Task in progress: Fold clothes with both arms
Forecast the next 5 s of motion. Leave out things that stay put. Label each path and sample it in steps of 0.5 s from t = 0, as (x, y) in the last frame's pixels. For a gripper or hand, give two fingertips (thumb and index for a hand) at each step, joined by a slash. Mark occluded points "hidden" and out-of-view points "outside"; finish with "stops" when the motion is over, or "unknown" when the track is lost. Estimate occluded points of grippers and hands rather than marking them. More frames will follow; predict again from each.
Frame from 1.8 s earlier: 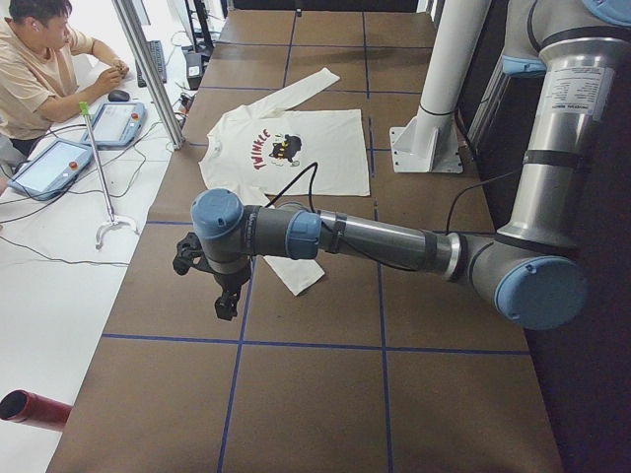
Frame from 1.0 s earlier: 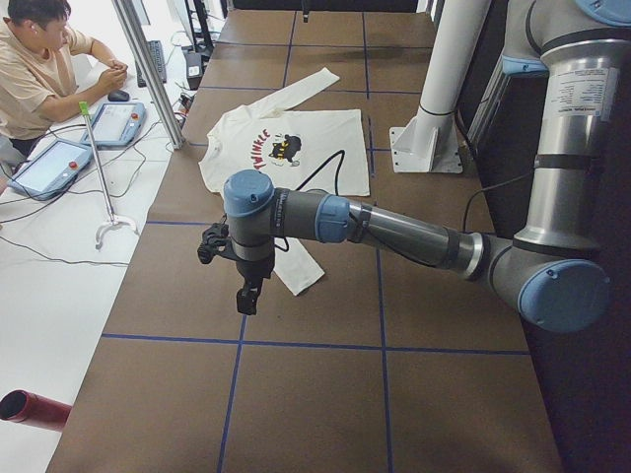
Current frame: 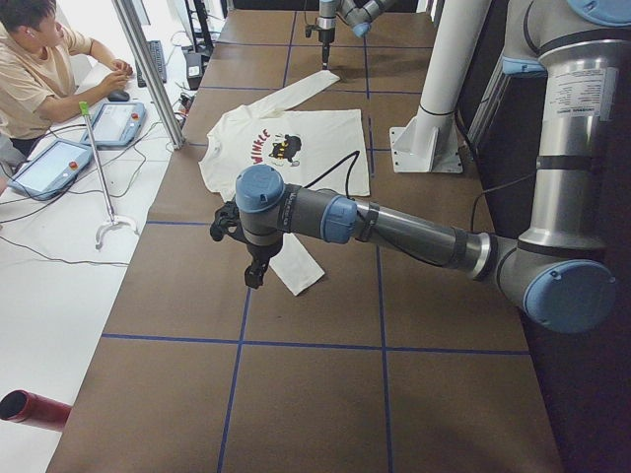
robot's right gripper: (325, 70)/(325, 64) (328, 70)/(329, 65) (323, 73)/(324, 68) (324, 71)/(324, 71) (325, 68)/(325, 67) (295, 69)/(295, 68) (277, 95)/(277, 95) (287, 150)/(287, 150) (294, 169)/(294, 169) (281, 171)/(281, 171) (272, 175)/(272, 175)

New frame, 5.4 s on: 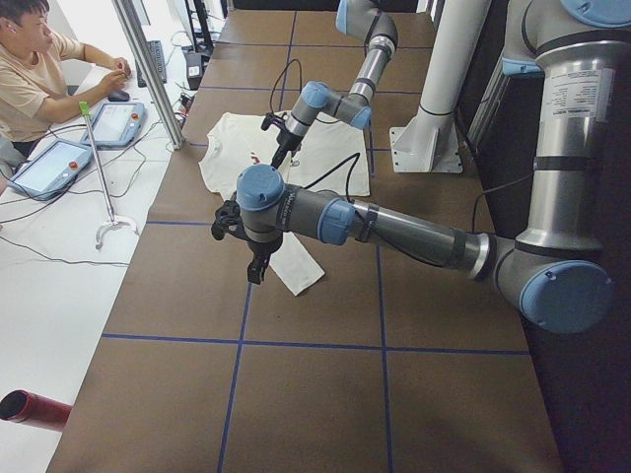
cream long-sleeve shirt: (280, 169) (280, 169) (280, 169) (280, 169) (280, 168) (279, 167) (280, 164) (281, 157) (282, 155) stops
robot's left gripper: (261, 278)/(274, 246) (268, 266)/(279, 238) (281, 295)/(287, 269) (291, 299)/(295, 279) (297, 298)/(299, 283) (295, 278)/(296, 278) (286, 202)/(286, 201) (274, 112)/(274, 112) (284, 89)/(284, 88) (284, 100)/(283, 99) (291, 113)/(291, 99)
robot's right gripper: (268, 178)/(271, 172) (264, 156)/(271, 149) (271, 112)/(277, 109) (276, 88)/(281, 86) (277, 85)/(283, 83) (278, 85)/(283, 83) (278, 81)/(283, 79) (279, 66)/(282, 63) (285, 54)/(287, 52) (287, 53)/(289, 50) (291, 65)/(294, 61)

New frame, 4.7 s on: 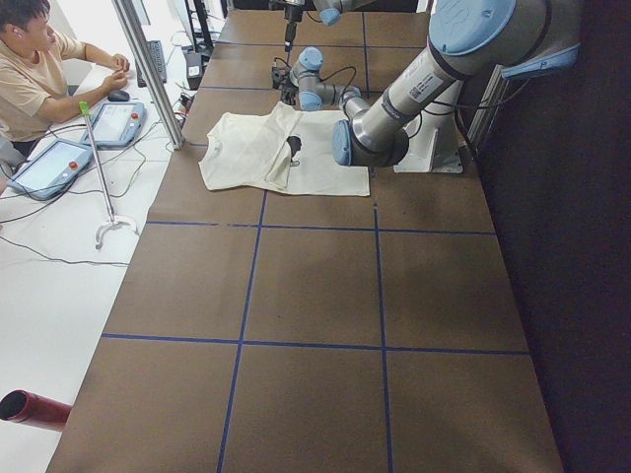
robot's left gripper: (285, 100)/(284, 98) (293, 120)/(294, 105) (298, 143)/(300, 128) (299, 148)/(299, 132) (300, 149)/(300, 132) (300, 147)/(300, 131) (300, 149)/(300, 132) (311, 161)/(307, 145) (344, 184)/(338, 170) (360, 193)/(354, 183) (369, 197)/(363, 188)
robot's right gripper: (287, 53)/(289, 51) (297, 77)/(301, 73) (328, 105)/(334, 101) (351, 114)/(358, 107) (353, 116)/(360, 108) (356, 115)/(360, 110) (359, 112)/(359, 112) (360, 107)/(360, 107) stops

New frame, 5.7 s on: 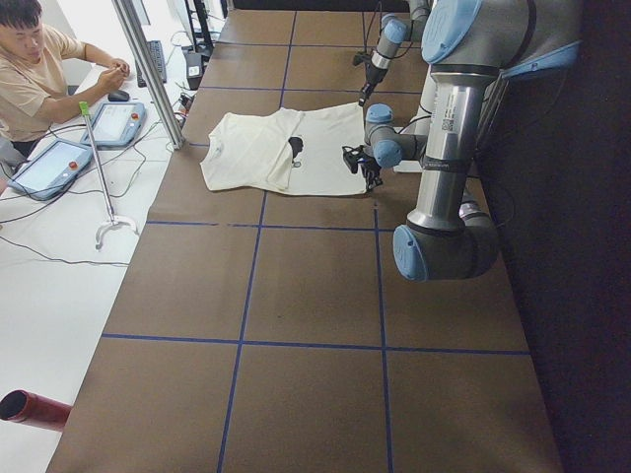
cream long-sleeve shirt: (287, 151) (298, 148) (302, 146) (290, 146) (280, 147) (275, 147) (270, 148) stops
hand on the left: (117, 68)/(124, 72) (103, 77)/(109, 79) (93, 84)/(99, 84) (93, 84)/(99, 83) (93, 84)/(100, 83) (93, 84)/(100, 83) (93, 83)/(100, 82) (104, 75)/(112, 76) (112, 70)/(120, 72) stops
robot's left gripper: (369, 190)/(369, 190) (380, 175)/(380, 175) (385, 158)/(385, 157) (347, 151)/(347, 150) (293, 165)/(293, 164) (272, 173)/(272, 172) (258, 178)/(258, 178) (250, 181)/(250, 180) (245, 190)/(245, 187) (240, 180)/(240, 176) (244, 172)/(243, 160)
robot's right gripper: (360, 106)/(360, 106) (372, 101)/(372, 101) (380, 91)/(380, 91) (349, 90)/(349, 90) (298, 94)/(298, 94) (264, 100)/(264, 100) (247, 104)/(247, 104) (245, 107)/(245, 107) (247, 111)/(247, 110) (252, 108)/(255, 105) (286, 109)/(291, 105)

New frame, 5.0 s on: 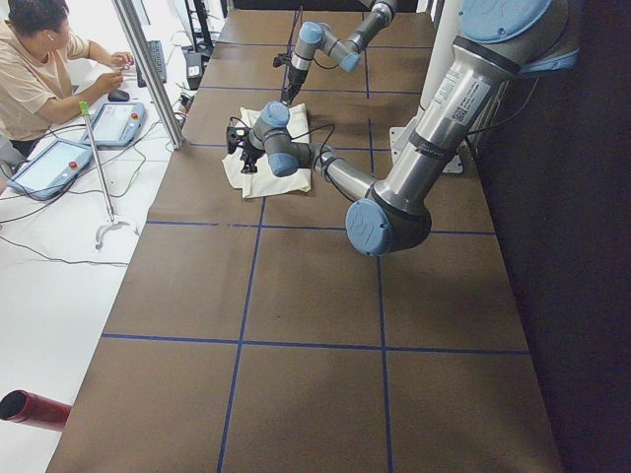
cream long-sleeve shirt: (270, 152) (270, 152) (270, 152) (270, 152) (270, 152) (270, 151) (273, 149) (308, 133) (330, 123) stops
robot's left gripper: (244, 173)/(243, 161) (245, 167)/(244, 155) (245, 166)/(244, 154) (245, 167)/(244, 155) (246, 169)/(245, 157) (246, 170)/(245, 158) (246, 171)/(245, 159) (246, 171)/(245, 159) (248, 160)/(247, 147) (280, 146)/(278, 130) (317, 153)/(310, 138)
robot's right gripper: (284, 109)/(288, 105) (297, 106)/(301, 103) (297, 108)/(301, 105) (295, 107)/(299, 104) (295, 108)/(299, 105) (297, 107)/(297, 107) (308, 99)/(308, 99) (358, 90)/(358, 90) (396, 93)/(396, 91) (372, 87)/(378, 82) (334, 76)/(342, 74)

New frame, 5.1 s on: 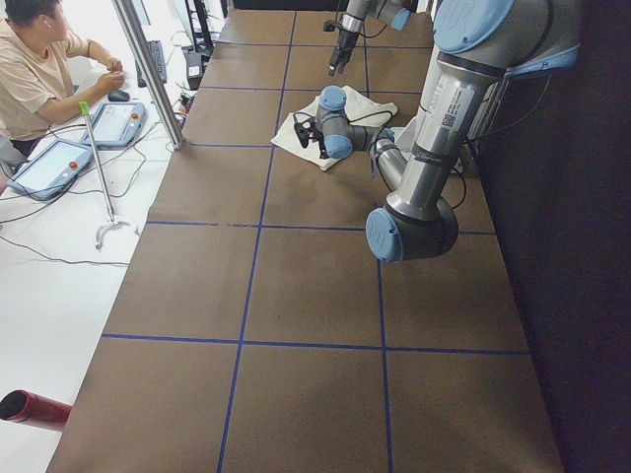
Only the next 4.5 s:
cream long-sleeve shirt: (331, 125) (331, 125) (331, 125) (324, 132) (308, 142) (286, 150) stops
robot's left gripper: (321, 157)/(315, 142) (329, 171)/(322, 158) (324, 168)/(321, 163) (297, 170)/(297, 169) (240, 165)/(240, 164) (229, 151)/(227, 145) (253, 152)/(250, 137) stops
robot's right gripper: (331, 76)/(339, 74) (326, 78)/(334, 75) (325, 79)/(333, 76) (325, 80)/(333, 77) (324, 82)/(333, 78) (328, 88)/(336, 85) (341, 117)/(347, 112) (343, 130)/(349, 123) (344, 129)/(344, 128) (342, 129)/(344, 126)

